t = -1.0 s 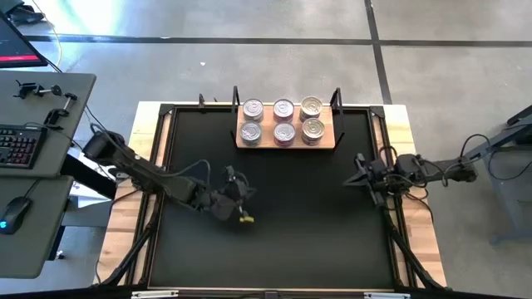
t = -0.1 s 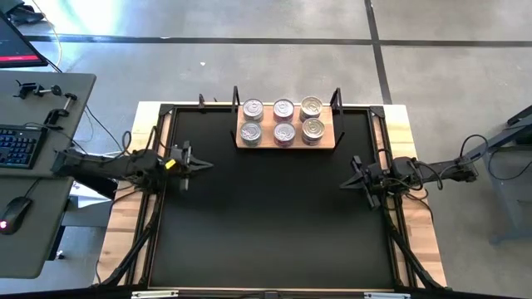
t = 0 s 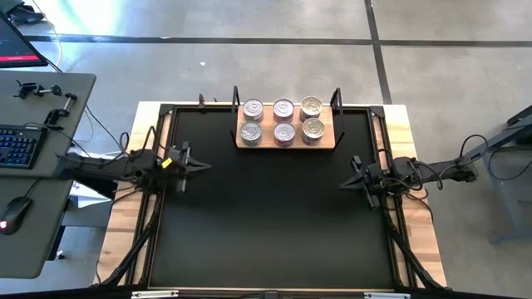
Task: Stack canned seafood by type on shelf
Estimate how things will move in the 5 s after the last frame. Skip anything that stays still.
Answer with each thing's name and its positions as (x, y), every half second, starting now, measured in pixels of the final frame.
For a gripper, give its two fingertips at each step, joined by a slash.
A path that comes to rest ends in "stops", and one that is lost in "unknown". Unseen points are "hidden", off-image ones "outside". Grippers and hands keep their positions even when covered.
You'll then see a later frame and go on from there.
left gripper: (211, 166)/(211, 168) (207, 180)/(207, 182) (208, 179)/(208, 181) (208, 179)/(208, 181) (208, 179)/(208, 181) (210, 178)/(210, 180) (211, 177)/(211, 179) (212, 177)/(212, 179) (210, 176)/(210, 177) stops
right gripper: (339, 188)/(339, 186) (339, 188)/(339, 186) (338, 183)/(338, 181) (336, 182)/(336, 180) (335, 181)/(335, 179) (335, 181)/(335, 179) (335, 181)/(335, 179) (335, 181)/(335, 179) (336, 181)/(336, 179) (336, 174)/(336, 173) (334, 168)/(334, 166)

